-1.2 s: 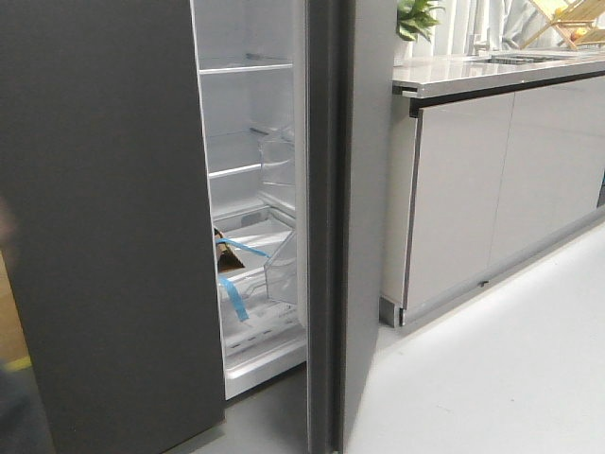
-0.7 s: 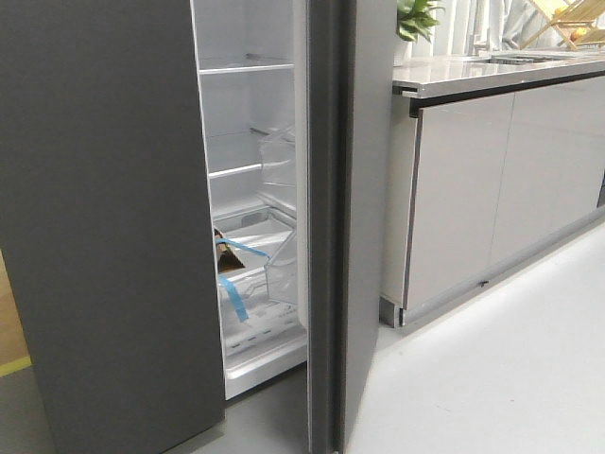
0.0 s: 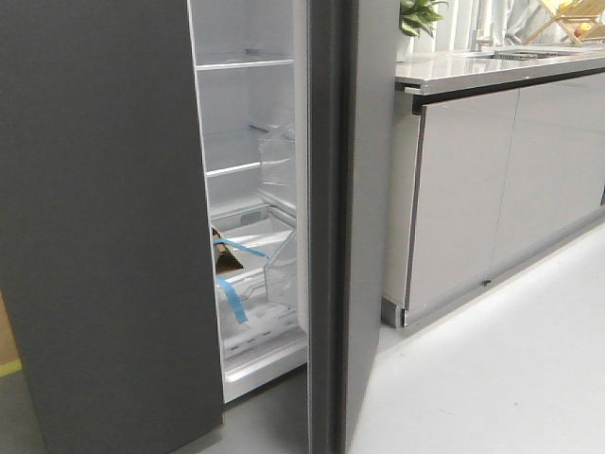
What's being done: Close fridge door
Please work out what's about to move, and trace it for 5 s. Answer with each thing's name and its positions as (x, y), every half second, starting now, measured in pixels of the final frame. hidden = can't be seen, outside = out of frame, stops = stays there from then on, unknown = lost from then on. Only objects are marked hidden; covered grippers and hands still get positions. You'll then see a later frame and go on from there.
dark grey fridge door: (340, 216) (344, 219) (348, 222) (352, 225) (367, 226) (382, 228) (394, 229) stops

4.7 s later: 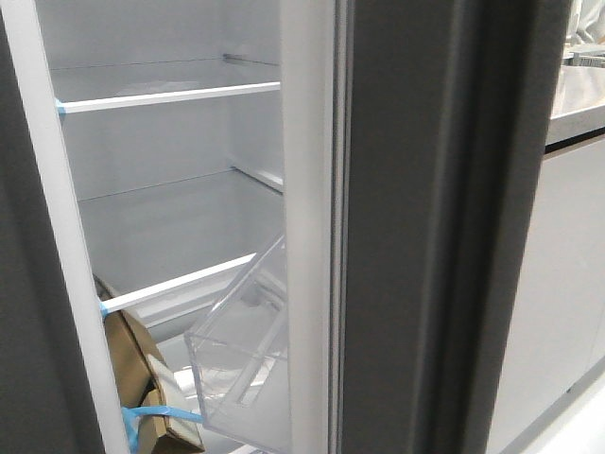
dark grey fridge door: (398, 229) (398, 229) (398, 229) (398, 229) (368, 228) (314, 221) (274, 218) (260, 218) stops

